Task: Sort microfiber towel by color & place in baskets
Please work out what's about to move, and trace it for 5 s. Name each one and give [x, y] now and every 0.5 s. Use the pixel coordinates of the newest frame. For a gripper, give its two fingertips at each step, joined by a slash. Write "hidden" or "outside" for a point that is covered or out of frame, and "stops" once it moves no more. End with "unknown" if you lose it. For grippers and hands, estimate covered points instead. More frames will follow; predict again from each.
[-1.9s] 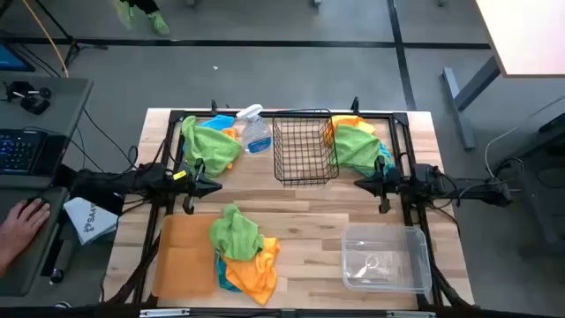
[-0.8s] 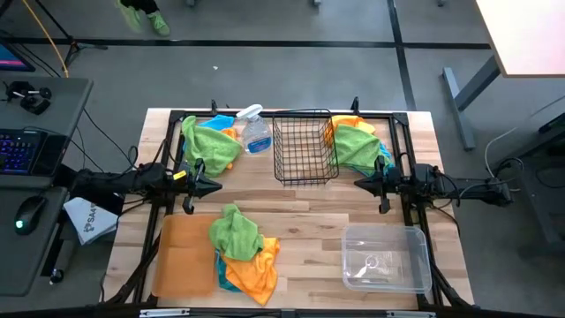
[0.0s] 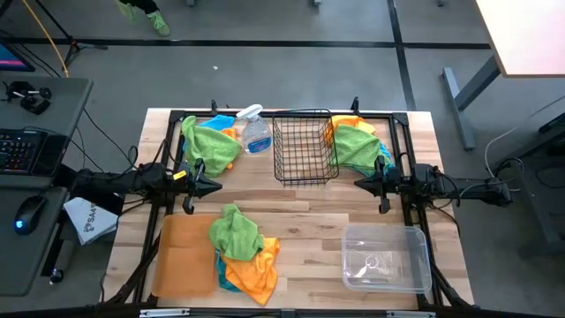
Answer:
green towel: [358, 148] [358, 148] [358, 148] [358, 148] [358, 148] [358, 148] [359, 147] [354, 144] [328, 133] [301, 122] [303, 150]
robot's right gripper: [354, 183]/[354, 183] [354, 183]/[354, 183] [354, 183]/[354, 183] [391, 136]/[391, 136] [378, 127]/[378, 127] [358, 133]/[368, 141] [357, 137]/[367, 144] [363, 123]/[363, 123] [348, 73]/[348, 73] [314, 101]/[314, 101] [308, 136]/[308, 136]

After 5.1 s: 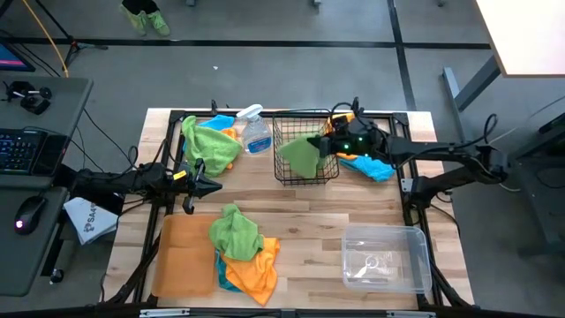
green towel: [208, 148] [208, 148] [208, 148] [208, 148] [208, 148] [208, 148] [208, 148] [209, 151] [214, 154] [238, 143] [288, 140]
robot's left gripper: [222, 188]/[222, 188] [222, 188]/[222, 188] [222, 188]/[222, 188] [216, 168]/[216, 168] [212, 156]/[212, 156] [220, 148]/[222, 150] [208, 151]/[218, 158] [213, 153]/[221, 159] [210, 151]/[211, 151] [220, 133]/[220, 133] [288, 119]/[288, 119]
robot's right gripper: [307, 138]/[307, 138] [305, 141]/[312, 133] [308, 152]/[316, 144] [308, 161]/[317, 157] [304, 155]/[313, 154] [304, 130]/[312, 129] [307, 131]/[315, 128] [309, 130]/[317, 127] [309, 128]/[317, 125] [312, 109]/[319, 105] [320, 93]/[326, 91]

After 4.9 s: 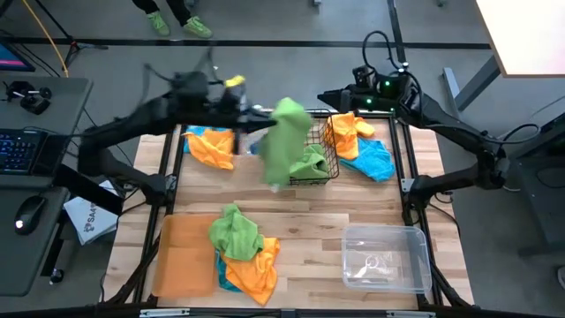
green towel: [284, 141] [302, 142] [306, 157] stops
green towel: [236, 234] [236, 234] [236, 234] [236, 234] [236, 234] [236, 234] [236, 233] [277, 179] [297, 141] [307, 122] [306, 128]
robot's left gripper: [278, 120]/[278, 120] [303, 136]/[303, 136] [309, 150]/[311, 157] [282, 163]/[283, 176] [247, 210]/[243, 222] [244, 218]/[239, 230] [239, 223]/[238, 223] [280, 158]/[280, 158] [296, 89]/[296, 89] [312, 103]/[312, 103] [302, 128]/[302, 128]
robot's right gripper: [318, 96]/[324, 93] [330, 89]/[334, 85] [331, 90]/[335, 86] [330, 94]/[336, 90] [331, 102]/[337, 97] [331, 103]/[337, 97] [331, 104]/[337, 98] [332, 99]/[340, 94] stops

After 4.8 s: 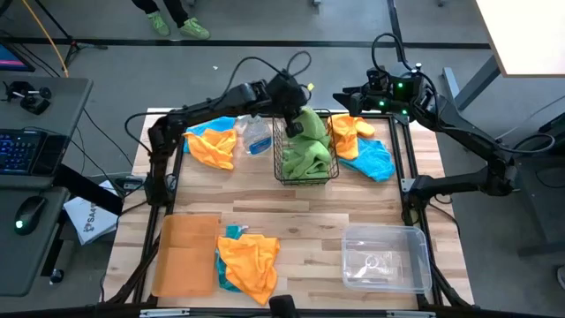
orange towel: [213, 148] [213, 148] [213, 148] [213, 148] [213, 148] [217, 148] [218, 148] [222, 150] [251, 156] [288, 163] [308, 167]
robot's left gripper: [302, 113]/[302, 113] [301, 131]/[303, 134] [280, 126]/[285, 138] [237, 128]/[244, 142] [213, 151]/[218, 164] [218, 150]/[219, 163] [214, 154]/[215, 166] [215, 158]/[215, 159] [224, 150]/[224, 150] [274, 150]/[274, 150] [298, 153]/[298, 153]
robot's right gripper: [333, 95]/[342, 91] [333, 96]/[342, 91] [333, 96]/[342, 91] [333, 96]/[343, 91] [334, 95]/[343, 91] [334, 95]/[343, 92] [334, 95]/[343, 92] [334, 95]/[343, 92] [329, 95]/[333, 91] [319, 151]/[318, 136] [315, 161]/[316, 141]

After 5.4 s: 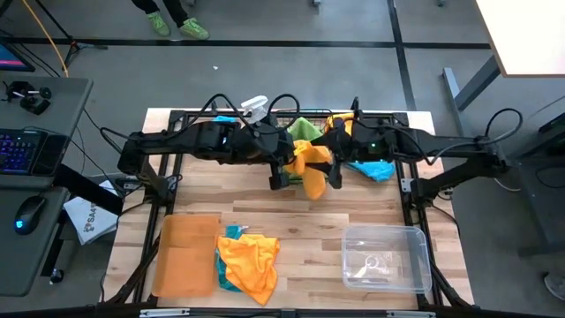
orange towel: [309, 166] [307, 168] [354, 161] [380, 239] [398, 261] [386, 259] [376, 262] stops
robot's left gripper: [298, 152]/[298, 152] [303, 146]/[304, 155] [267, 134]/[272, 146] [265, 136]/[270, 148] [267, 133]/[273, 145] [270, 130]/[275, 142] [272, 129]/[277, 141] [259, 124]/[264, 137] [260, 122]/[263, 135] [256, 115]/[259, 128] [254, 110]/[258, 122]
robot's right gripper: [305, 164]/[308, 145] [308, 158]/[308, 158] [360, 162]/[360, 162] [381, 236]/[381, 236] [394, 242]/[394, 242] [389, 259]/[389, 259] [382, 265]/[390, 255] [370, 196]/[384, 193] [353, 135]/[365, 142] [347, 123]/[359, 132] [342, 128]/[351, 134]

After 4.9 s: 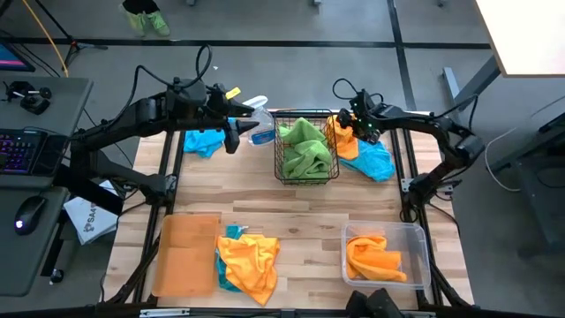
orange towel: [348, 133] [351, 131] [362, 111] [341, 128] [324, 152] [308, 152] [319, 158] [344, 192] [380, 261] [380, 238] [376, 256]
robot's left gripper: [254, 111]/[258, 123] [253, 109]/[258, 121] [257, 93]/[263, 106] [293, 91]/[297, 108] [302, 111]/[298, 132] [317, 128]/[313, 149] [314, 131]/[312, 143] [274, 125]/[275, 136] [270, 116]/[272, 127] stops
robot's right gripper: [341, 127]/[352, 135] [354, 118]/[354, 118] [368, 81]/[368, 82] [359, 91]/[359, 91] [321, 118]/[321, 118] [317, 125]/[317, 125] [321, 127]/[321, 127] [365, 179]/[365, 179] [389, 225]/[389, 225] [405, 222]/[405, 222] [400, 257]/[400, 257]

